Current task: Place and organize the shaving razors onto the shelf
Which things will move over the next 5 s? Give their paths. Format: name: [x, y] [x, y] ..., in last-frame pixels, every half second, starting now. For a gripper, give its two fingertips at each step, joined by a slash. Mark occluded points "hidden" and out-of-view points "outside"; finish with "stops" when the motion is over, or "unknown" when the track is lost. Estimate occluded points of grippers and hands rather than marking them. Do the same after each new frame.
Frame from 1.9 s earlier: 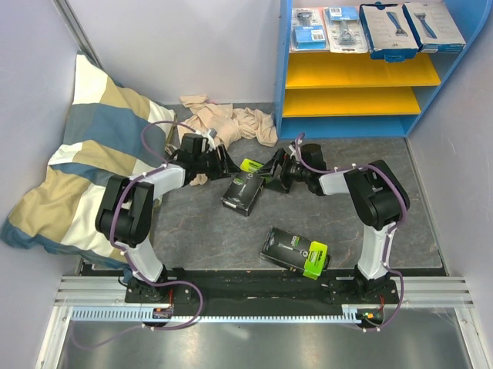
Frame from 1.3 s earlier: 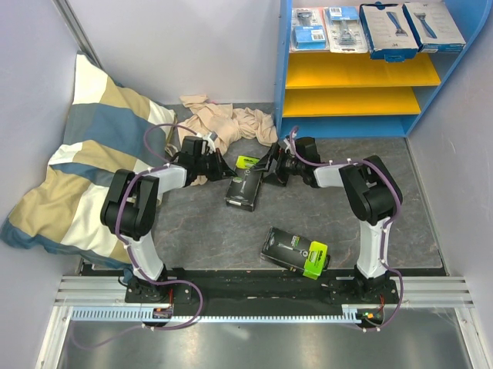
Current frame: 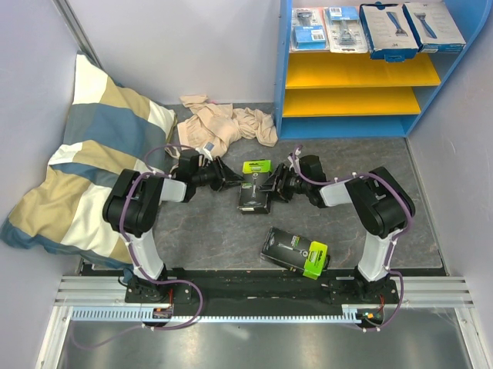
black and green razor box: [255, 187] [259, 184] [255, 178] [253, 179] [256, 171] [259, 163] [266, 151] [276, 149] [278, 149] [278, 149] [278, 155]
robot's left gripper: [241, 183]/[244, 179] [229, 172]/[238, 165] [234, 171]/[240, 166] [242, 174]/[246, 170] [249, 171]/[250, 168] [246, 157]/[247, 153] [249, 147]/[251, 141] [260, 144]/[262, 138] [262, 145]/[264, 139] [261, 144]/[264, 138] [254, 157]/[259, 147]
robot's right gripper: [257, 190]/[264, 196] [261, 186]/[269, 190] [259, 181]/[264, 185] [256, 183]/[261, 187] [254, 177]/[264, 183] [272, 165]/[286, 172] [284, 173]/[296, 180] [284, 171]/[294, 178] [284, 169]/[292, 176] [287, 169]/[291, 173] [287, 171]/[292, 175]

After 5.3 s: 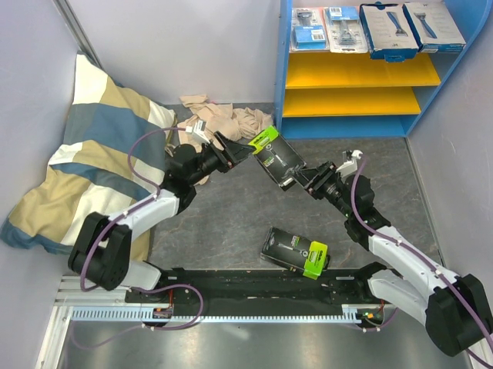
black and green razor box: [277, 158] [290, 138] [306, 113] [322, 94] [329, 80] [318, 71] [309, 67] [305, 64] stops
robot's left gripper: [246, 155]/[255, 147] [235, 160]/[247, 154] [233, 162]/[246, 156] [232, 165]/[245, 159] [229, 165]/[243, 160] [228, 165]/[241, 160] [227, 167]/[241, 162] [226, 168]/[240, 163] [226, 170]/[239, 165] stops
robot's right gripper: [290, 172]/[295, 176] [301, 157]/[305, 162] [318, 127]/[320, 133] [343, 106]/[344, 113] [341, 98]/[340, 106] [327, 85]/[326, 93] [314, 78]/[314, 87] [306, 73]/[306, 82] [299, 67]/[301, 83] [290, 79]/[296, 96] [296, 87]/[307, 101]

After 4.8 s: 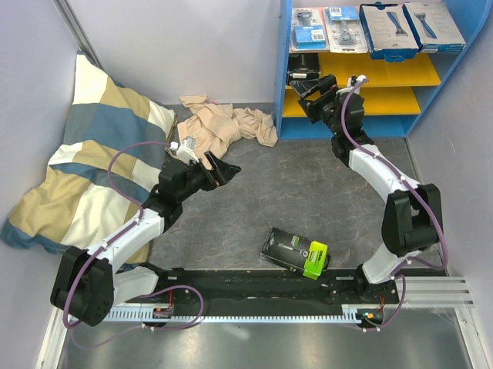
black and green razor box: [295, 252] [295, 252] [295, 252] [295, 252] [298, 249] [300, 243] [298, 238] [295, 236] [292, 237] [295, 236] [294, 224]
robot's left gripper: [225, 173]/[239, 168] [234, 180]/[248, 176] [263, 218]/[276, 222] [280, 269]/[283, 272] [282, 271]/[284, 273] [276, 243]/[278, 244] [274, 224]/[279, 224] [260, 232]/[278, 232] [273, 234]/[287, 231] [282, 231]/[282, 231] [281, 225]/[281, 225]
robot's right gripper: [292, 83]/[300, 100] [299, 101]/[313, 112] [297, 163]/[315, 172] [296, 196]/[313, 205] [295, 215]/[311, 224] [293, 220]/[308, 229] [293, 221]/[308, 230] [292, 222]/[306, 231] [291, 222]/[304, 230] [293, 222]/[306, 231] [293, 209]/[308, 218]

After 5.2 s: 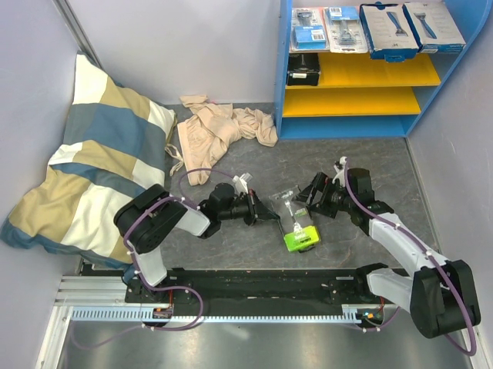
black and green razor box: [294, 219] [292, 214] [291, 214] [289, 214] [288, 222] [287, 248] [286, 255] [289, 249] [287, 234] [278, 184] [278, 158]
robot's left gripper: [279, 218]/[279, 218] [276, 208]/[276, 208] [274, 210]/[277, 204] [271, 217]/[279, 210] [279, 234]/[287, 229] [277, 272]/[286, 270] [274, 274]/[287, 269] [286, 269]/[290, 267] [286, 253]/[290, 250] [280, 203]/[284, 199] [283, 177]/[285, 174]
robot's right gripper: [293, 199]/[309, 208] [295, 196]/[311, 204] [300, 210]/[318, 218] [293, 217]/[308, 224] [290, 223]/[306, 227] [289, 257]/[303, 260] [291, 270]/[304, 273] [290, 268]/[303, 272] [290, 232]/[307, 235] [293, 206]/[310, 214] [295, 180]/[305, 192]

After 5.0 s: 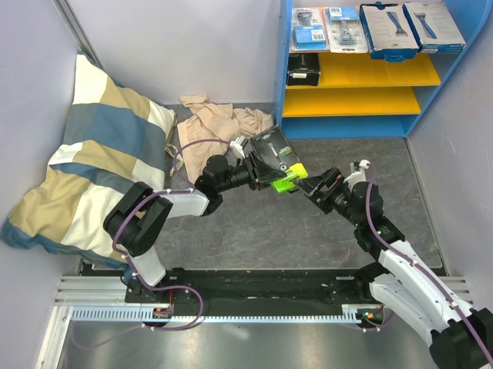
black and green razor box: [278, 159] [279, 150] [282, 147] [284, 152] [290, 150] [301, 146] [316, 126] [339, 109] [355, 96] [360, 84] [350, 76]
robot's left gripper: [284, 178]/[286, 174] [287, 165]/[288, 161] [289, 164]/[290, 160] [291, 171]/[291, 165] [283, 179]/[287, 172] [260, 176]/[271, 173] [252, 180]/[264, 177] [249, 179]/[261, 175] [247, 182]/[260, 178] [246, 184]/[258, 180] [245, 187]/[257, 182]
robot's right gripper: [294, 182]/[305, 193] [294, 171]/[300, 182] [295, 165]/[299, 173] [296, 167]/[298, 173] [299, 168]/[301, 174] [311, 163]/[312, 169] [327, 144]/[326, 151] [346, 124]/[346, 133] [370, 113]/[368, 122] [370, 96]/[367, 106] [359, 84]/[357, 94]

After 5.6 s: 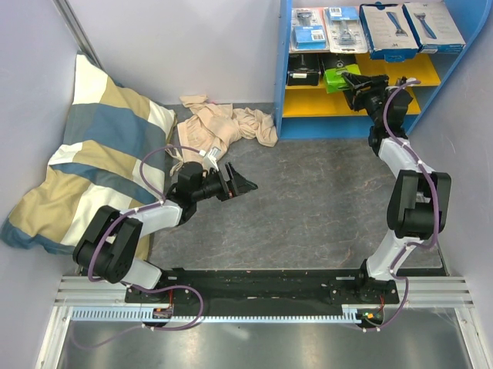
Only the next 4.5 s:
robot's left gripper: [245, 190]/[256, 186] [245, 191]/[256, 186] [245, 192]/[256, 187] [245, 192]/[256, 187] [245, 193]/[256, 188] [244, 196]/[255, 191] [244, 196]/[256, 191] [244, 197]/[256, 192] [236, 170]/[252, 169] [210, 162]/[230, 163]
robot's right gripper: [344, 75]/[342, 85] [339, 71]/[338, 82] [335, 66]/[336, 85] [333, 81]/[337, 99] [335, 85]/[338, 103] [337, 93]/[339, 103] [337, 87]/[338, 94] [333, 101]/[335, 109] [333, 131]/[349, 143] [338, 174]/[359, 184]

